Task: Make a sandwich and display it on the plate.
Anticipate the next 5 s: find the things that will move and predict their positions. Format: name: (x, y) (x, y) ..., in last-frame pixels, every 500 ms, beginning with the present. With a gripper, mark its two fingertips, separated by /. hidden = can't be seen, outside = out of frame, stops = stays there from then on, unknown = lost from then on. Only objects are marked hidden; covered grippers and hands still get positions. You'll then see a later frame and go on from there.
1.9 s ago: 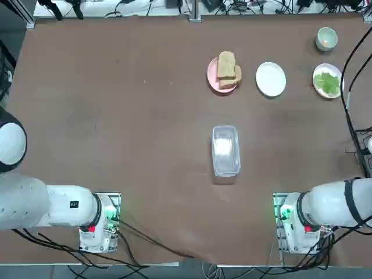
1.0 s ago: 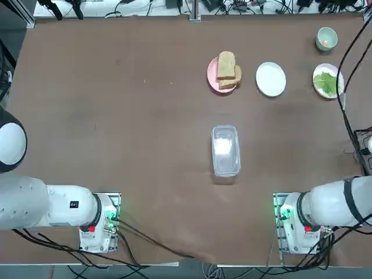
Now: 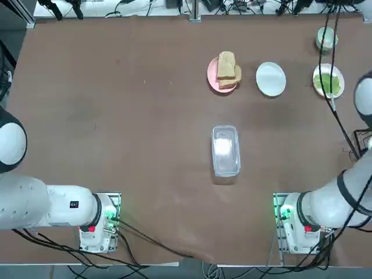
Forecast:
right gripper: (279, 15)/(295, 15) (257, 20)/(271, 21) (246, 20)/(258, 21) (242, 27)/(253, 28) (237, 35)/(248, 35) (234, 42)/(244, 42) (229, 49)/(239, 48) (228, 52)/(237, 51) (226, 55)/(235, 53) stops

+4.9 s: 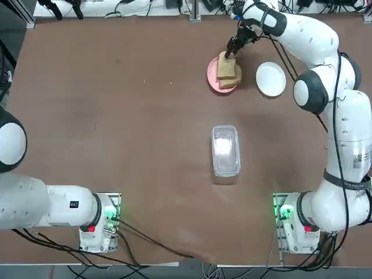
slice of bread: (226, 65) (226, 65) (226, 65) (225, 60) (227, 40) (240, 28) (260, 31) (269, 46) (276, 57) (278, 61) (276, 64)
right gripper: (226, 58)/(234, 55) (227, 58)/(231, 55) (227, 56)/(231, 53) (227, 49)/(230, 47) (233, 29)/(236, 28) (247, 17)/(251, 18) (268, 19)/(272, 20) (278, 36)/(281, 39) (285, 48)/(288, 51) (287, 53)/(290, 57) (285, 56)/(288, 62)

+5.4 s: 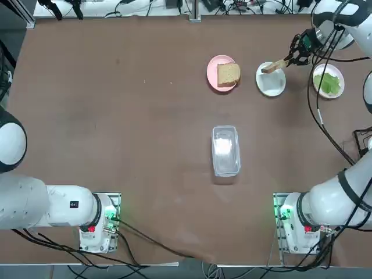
slice of bread: (275, 66) (273, 65) (272, 65) (272, 66) (271, 67) (270, 70) (270, 75) (269, 78) stops
right gripper: (284, 59)/(287, 65) (283, 58)/(286, 64) (282, 59)/(285, 64) (281, 60)/(284, 65) (280, 61)/(283, 67) (281, 59)/(285, 68) (282, 55)/(288, 69) (288, 50)/(296, 67) (305, 43)/(315, 57) (311, 42)/(325, 48) (311, 44)/(326, 43)

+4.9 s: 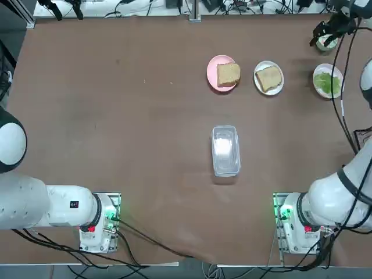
pale green cup: (327, 39) (327, 39) (327, 39) (327, 39) (327, 39) (322, 33) (318, 28) (314, 22) (298, 33) (281, 45) (271, 56)
right gripper: (310, 45)/(325, 45) (314, 41)/(329, 35) (314, 42)/(327, 36) (313, 46)/(325, 39) (315, 48)/(321, 44) (311, 40)/(316, 36) (306, 32)/(310, 29) (302, 24)/(305, 21) (288, 31)/(292, 28) (274, 37)/(279, 36) (266, 46)/(271, 45)

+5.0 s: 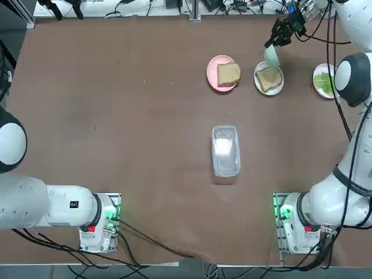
pale green cup: (271, 56) (271, 63) (271, 66) (271, 67) (271, 65) (271, 67) (272, 67) (273, 67) (274, 67) (274, 65) (284, 56)
right gripper: (266, 46)/(271, 45) (266, 52)/(271, 51) (269, 55)/(273, 55) (271, 56)/(274, 58) (272, 52)/(275, 55) (272, 59)/(276, 60) (274, 59)/(277, 60) (276, 59)/(279, 61) (277, 60)/(280, 62) (278, 57)/(281, 59) (287, 50)/(289, 52)

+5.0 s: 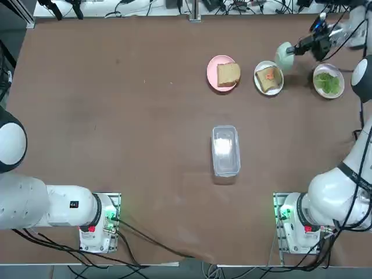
pale green cup: (284, 56) (302, 44) (317, 41) (329, 35) (328, 36) (324, 44) stops
right gripper: (287, 50)/(289, 52) (299, 42)/(302, 44) (307, 45)/(310, 45) (318, 44)/(321, 42) (316, 43)/(320, 41) (312, 51)/(317, 47) (311, 49)/(323, 44) (321, 39)/(335, 32) (327, 60)/(341, 56) (325, 78)/(339, 76) (324, 85)/(337, 83)

